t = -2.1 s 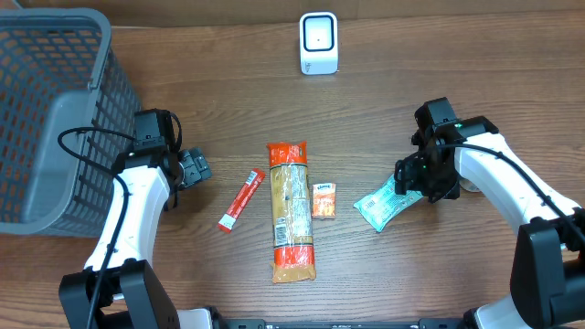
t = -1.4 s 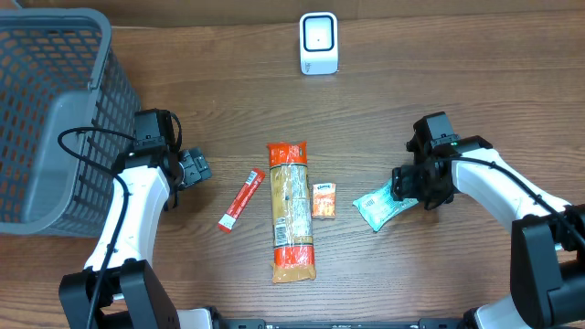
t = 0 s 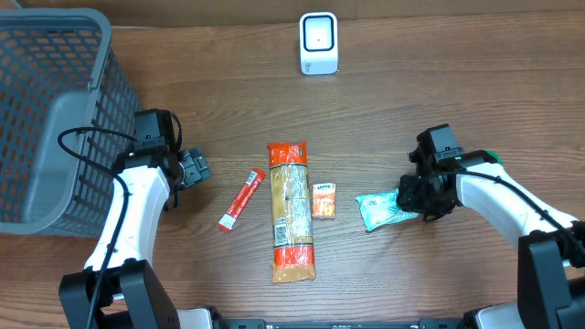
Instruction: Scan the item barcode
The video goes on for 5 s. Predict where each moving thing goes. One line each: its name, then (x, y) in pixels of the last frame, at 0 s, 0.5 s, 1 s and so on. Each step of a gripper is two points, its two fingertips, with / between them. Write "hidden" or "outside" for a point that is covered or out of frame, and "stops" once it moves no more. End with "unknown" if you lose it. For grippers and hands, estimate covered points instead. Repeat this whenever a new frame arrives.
robot's right gripper: (400, 207)/(410, 207) (396, 207)/(417, 209) (394, 207)/(419, 209) (388, 186)/(415, 187) (398, 196)/(428, 198) (397, 203)/(427, 205) (396, 202)/(423, 204) (396, 203)/(421, 206) (396, 203)/(421, 205) (396, 203)/(421, 205) (408, 202)/(409, 202)

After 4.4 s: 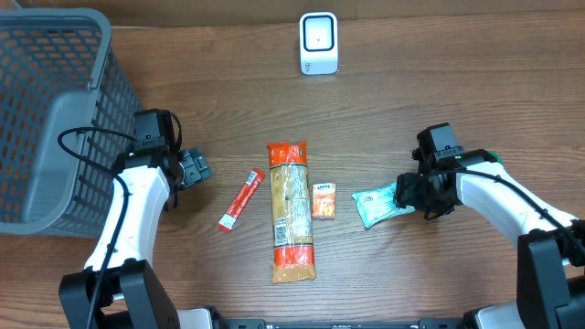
teal wipes packet: (384, 203) (389, 201) (390, 172) (387, 125) (375, 51) hidden (333, 4) (355, 6) (377, 8) (399, 27) (420, 119)
robot's right gripper: (396, 203)/(421, 205) (406, 202)/(407, 202) (406, 154)/(406, 154) (408, 137)/(408, 137) (398, 43)/(398, 43) (358, 8)/(358, 8) (340, 11)/(341, 11) (337, 33)/(337, 33) (349, 17)/(349, 17) (418, 36)/(418, 36) (453, 129)/(453, 129)

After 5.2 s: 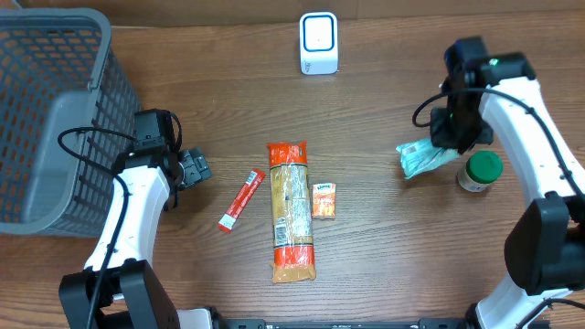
teal wipes packet: (428, 155) (420, 171) stops
small orange tissue pack: (324, 201) (324, 201) (324, 201) (324, 201) (324, 201) (324, 201) (326, 200) (325, 199) (324, 197) (325, 197) (328, 189)
robot's right gripper: (445, 150)/(445, 150) (433, 166)/(443, 166) (423, 156)/(466, 156) (404, 137)/(446, 142) (385, 144)/(424, 148) (333, 184)/(367, 176) (332, 206)/(346, 203) (329, 202)/(343, 201) (326, 199)/(339, 198) (329, 197)/(337, 196) (331, 196)/(331, 196)

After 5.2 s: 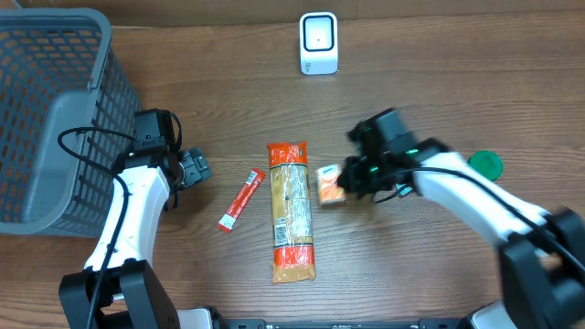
small orange tissue pack: (330, 184) (361, 172) (372, 168) (363, 169) (354, 170) (359, 169) (373, 168) (389, 167) (402, 165) (417, 127) (391, 125)
robot's right gripper: (341, 183)/(341, 183) (387, 169)/(387, 169) (387, 170)/(387, 170) (357, 165)/(357, 165) (361, 169)/(361, 169) (365, 166)/(365, 166) (371, 168)/(371, 168) (400, 170)/(400, 170) (413, 176)/(413, 176) (436, 122)/(436, 122) (400, 129)/(400, 129)

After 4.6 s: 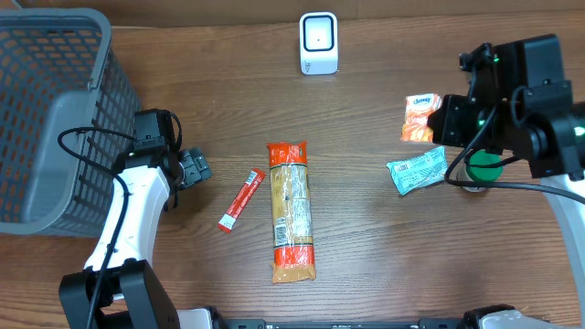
small orange tissue pack: (420, 118) (384, 127) (376, 102) (359, 44) hidden hidden hidden hidden hidden (449, 91) (457, 160)
robot's right gripper: (434, 123)/(434, 123) (395, 127)/(395, 127) (392, 103)/(392, 103) (374, 43)/(374, 43) (342, 17)/(342, 17) (329, 36)/(329, 36) (328, 38)/(328, 38) (380, 45)/(380, 45) (484, 40)/(484, 40) (464, 96)/(464, 96) (464, 159)/(464, 159)

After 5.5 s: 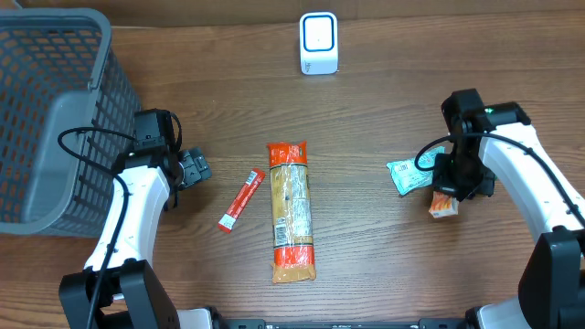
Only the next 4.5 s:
small orange tissue pack: (444, 201) (446, 213) (447, 218) (447, 218) hidden hidden hidden (447, 218) hidden hidden
long spaghetti pack with red ends: (292, 212) (292, 212) (292, 212) (292, 212) (292, 212) (292, 212) (292, 212) (295, 210) (306, 202) (317, 193)
robot's right gripper: (452, 196)/(453, 196) (440, 188)/(478, 192) (409, 142)/(444, 148) (368, 151)/(401, 151) (347, 176)/(378, 173) (310, 172)/(341, 163) (293, 200)/(327, 190) (304, 202)/(340, 192) (323, 186)/(361, 179) (326, 184)/(366, 177)

